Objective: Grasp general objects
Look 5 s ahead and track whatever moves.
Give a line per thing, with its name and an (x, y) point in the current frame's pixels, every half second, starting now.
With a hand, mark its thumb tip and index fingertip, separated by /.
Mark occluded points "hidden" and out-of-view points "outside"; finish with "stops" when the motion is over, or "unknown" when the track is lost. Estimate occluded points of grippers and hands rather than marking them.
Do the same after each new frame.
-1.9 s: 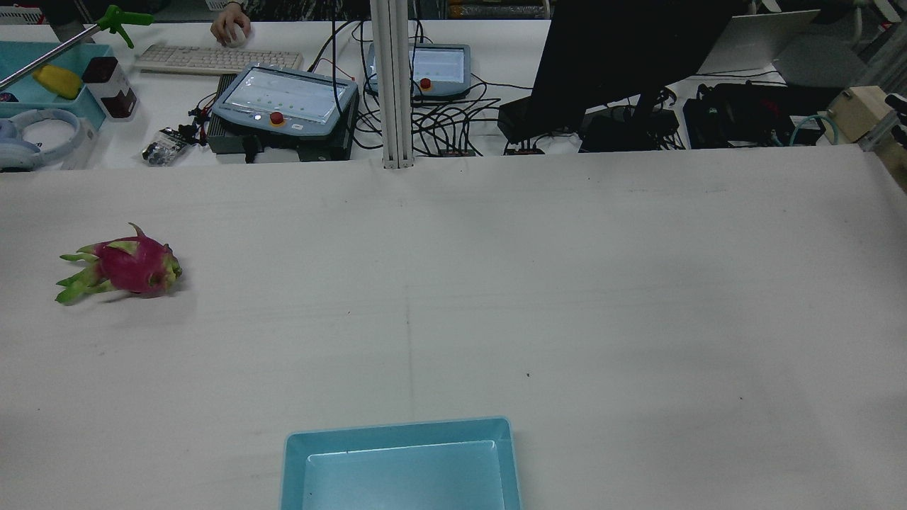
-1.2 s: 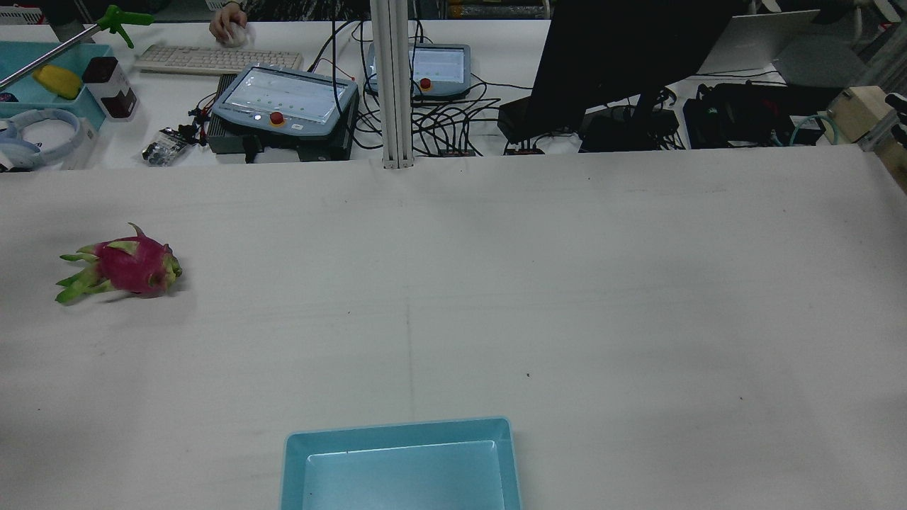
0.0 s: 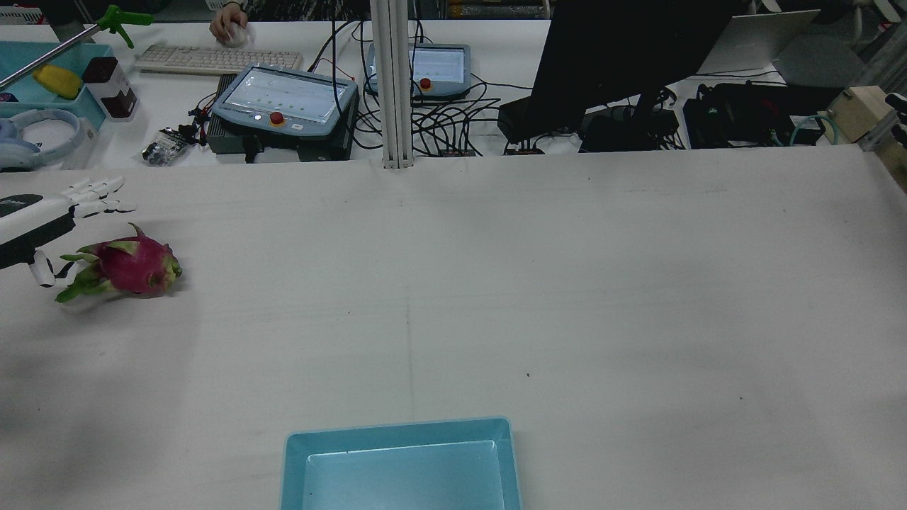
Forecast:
left hand (five-fingered robot hand): (74, 264)/(135, 210) (80, 269)/(141, 216) (86, 269)/(144, 220) (90, 264)/(141, 222) (89, 270)/(144, 231) (111, 276)/(167, 233) (133, 283)/(190, 235) (139, 290)/(193, 242) (129, 284)/(184, 237) (121, 285)/(178, 238) (119, 287)/(174, 242)

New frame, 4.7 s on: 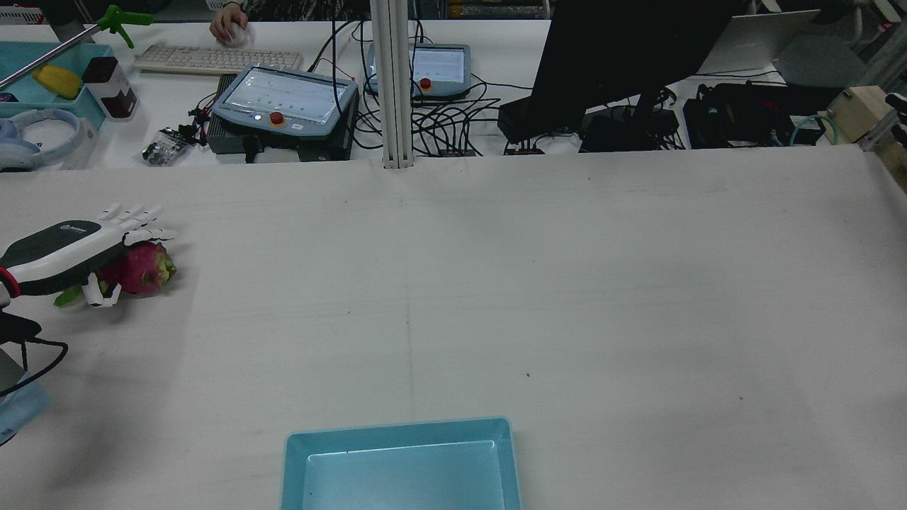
pink dragon fruit: (123, 268) (123, 268) (122, 269) (118, 274) (105, 292) (102, 282) (110, 261) (154, 262) (233, 297) (359, 393) (440, 473)
left hand (five-fingered robot hand): (119, 286)/(176, 238) (118, 288)/(172, 243) (118, 289)/(169, 249) (111, 296)/(161, 258) (93, 341)/(143, 269) (80, 331)/(138, 258) (74, 310)/(147, 239) (107, 312)/(189, 240) (170, 350)/(269, 280) (282, 443)/(401, 377) (352, 509)/(488, 466)

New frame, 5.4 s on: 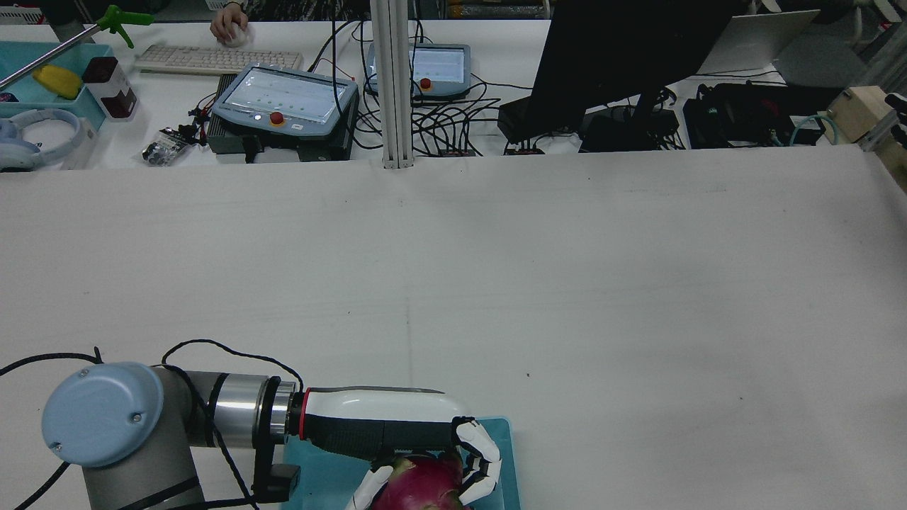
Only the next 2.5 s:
pink dragon fruit: (417, 499) (360, 509) (361, 508) (365, 506) (369, 504) (371, 503)
left hand (five-fingered robot hand): (337, 509)/(462, 500) (295, 509)/(419, 509) (286, 495)/(435, 492) (201, 397)/(329, 369) (115, 299)/(222, 245) (58, 234)/(152, 163)

